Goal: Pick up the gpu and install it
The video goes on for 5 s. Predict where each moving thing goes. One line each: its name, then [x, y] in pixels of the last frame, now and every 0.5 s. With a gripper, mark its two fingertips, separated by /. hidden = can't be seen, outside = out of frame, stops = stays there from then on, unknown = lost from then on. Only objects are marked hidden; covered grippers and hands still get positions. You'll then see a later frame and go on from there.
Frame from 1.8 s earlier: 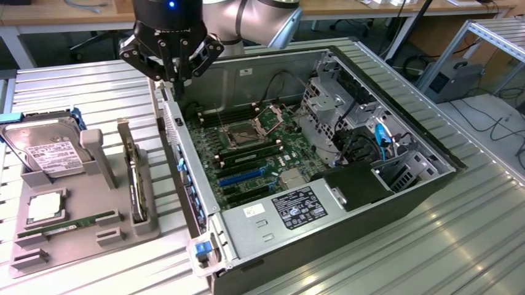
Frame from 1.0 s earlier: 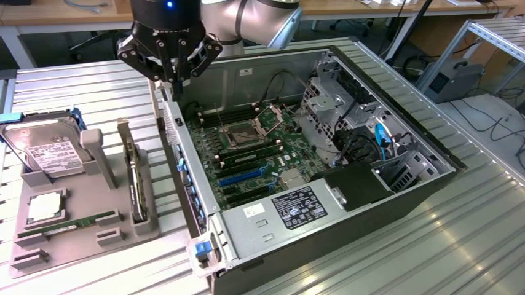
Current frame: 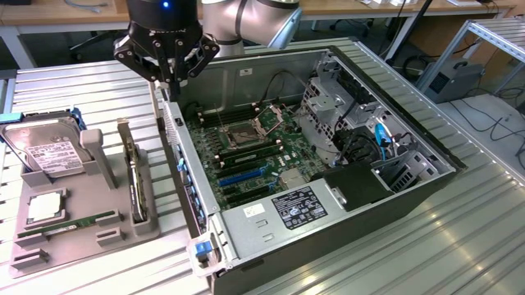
gripper: [176, 97]/[175, 97] [175, 98]/[174, 98] [172, 98]/[172, 98] [156, 101]/[155, 101] [133, 105]/[133, 105] [133, 107]/[132, 107] [133, 109]/[133, 109] [134, 110]/[133, 110] stops

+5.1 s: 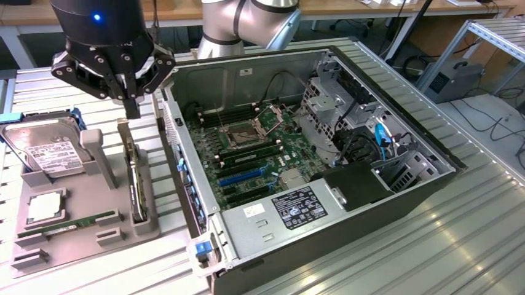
gripper: [134, 114]/[134, 114] [135, 115]/[134, 115] [135, 116]/[134, 116] [135, 117]/[135, 117] [135, 118]/[135, 118] [136, 119]/[135, 119] [136, 120]/[135, 120] [136, 121]/[136, 121] stops

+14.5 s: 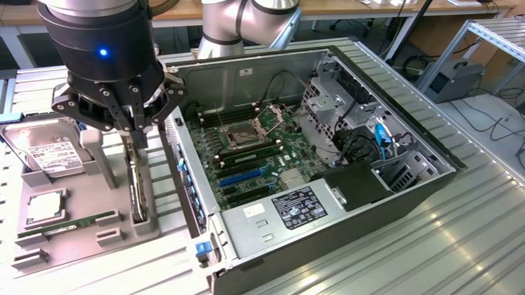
gripper: [141, 143]/[141, 143] [141, 144]/[141, 144] [141, 144]/[141, 145] [139, 145]/[139, 145] [136, 146]/[135, 146] [133, 146]/[132, 146] [130, 147]/[129, 147] [126, 148]/[125, 148] [122, 149]/[122, 149] stops

